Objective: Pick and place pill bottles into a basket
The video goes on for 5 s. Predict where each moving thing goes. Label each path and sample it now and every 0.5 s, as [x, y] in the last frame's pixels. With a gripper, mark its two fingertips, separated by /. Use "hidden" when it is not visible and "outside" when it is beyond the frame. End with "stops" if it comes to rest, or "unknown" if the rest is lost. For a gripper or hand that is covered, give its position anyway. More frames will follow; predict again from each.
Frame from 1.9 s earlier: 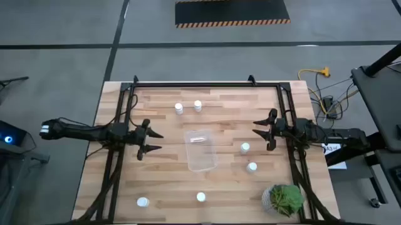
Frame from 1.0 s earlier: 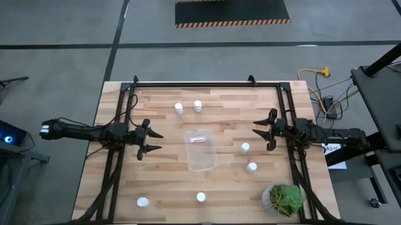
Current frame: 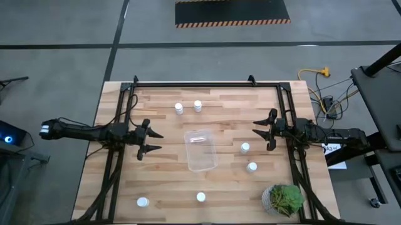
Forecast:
robot's right gripper: [252, 129]/[253, 123] [252, 129]/[252, 123] [254, 127]/[253, 122] [260, 114]/[257, 115] [283, 104]/[276, 104] [280, 113]/[275, 108] [267, 122]/[266, 116] [260, 130]/[259, 123] [252, 136]/[250, 127] [250, 140]/[247, 127] [245, 144]/[243, 132]

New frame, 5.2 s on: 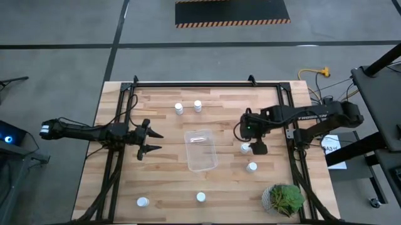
robot's right gripper: [248, 147]/[245, 135] [246, 152]/[243, 140] [245, 153]/[243, 142] [244, 153]/[242, 143] [244, 151]/[243, 144] [244, 151]/[243, 145] [245, 148]/[243, 142] [242, 143]/[241, 136] [225, 142]/[224, 136] [214, 153]/[213, 146] [209, 160]/[208, 153]

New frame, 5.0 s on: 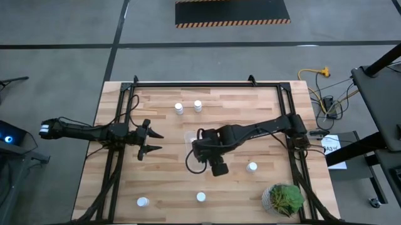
robot's right gripper: [209, 160]/[208, 153] [209, 161]/[207, 155] [208, 161]/[206, 155] [209, 161]/[207, 155] [210, 162]/[208, 156] [210, 163]/[208, 156] [211, 164]/[208, 157] [211, 165]/[208, 157] [210, 165]/[207, 158] [218, 162]/[214, 152] [235, 160]/[233, 149]

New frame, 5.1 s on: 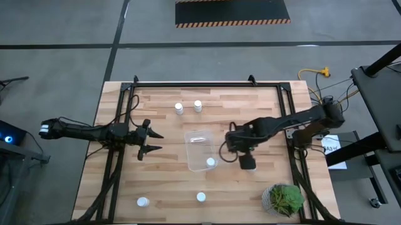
robot's right gripper: [239, 160]/[237, 149] [252, 166]/[250, 155] [253, 172]/[251, 161] [251, 171]/[249, 160] [252, 171]/[249, 161] [251, 171]/[249, 162] [250, 168]/[249, 162] [243, 154]/[242, 148] [224, 150]/[222, 143] [209, 150]/[207, 144] [208, 150]/[206, 144]

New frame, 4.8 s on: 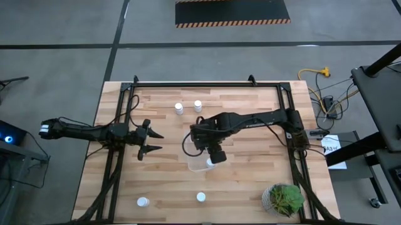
robot's right gripper: [208, 149]/[207, 143] [209, 152]/[207, 146] [207, 153]/[205, 147] [210, 154]/[208, 148] [210, 155]/[208, 148] [211, 155]/[208, 146] [210, 153]/[207, 144] [206, 150]/[203, 140] [204, 154]/[202, 144] [205, 167]/[203, 157] [203, 183]/[200, 172]

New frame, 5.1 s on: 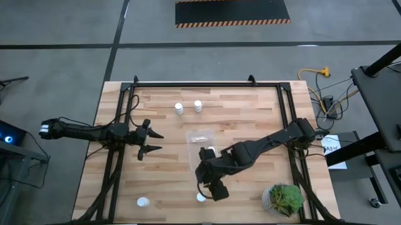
white pill bottle: [201, 197] [201, 197] hidden hidden hidden hidden hidden hidden hidden hidden [189, 186]
robot's right gripper: [204, 186]/[200, 175] [202, 200]/[198, 189] [201, 203]/[196, 193] [201, 203]/[197, 193] [201, 203]/[196, 193] [201, 202]/[196, 192] [201, 201]/[197, 192] [200, 198]/[198, 192] [197, 193]/[195, 186] [190, 192]/[189, 185] [190, 183]/[189, 176]

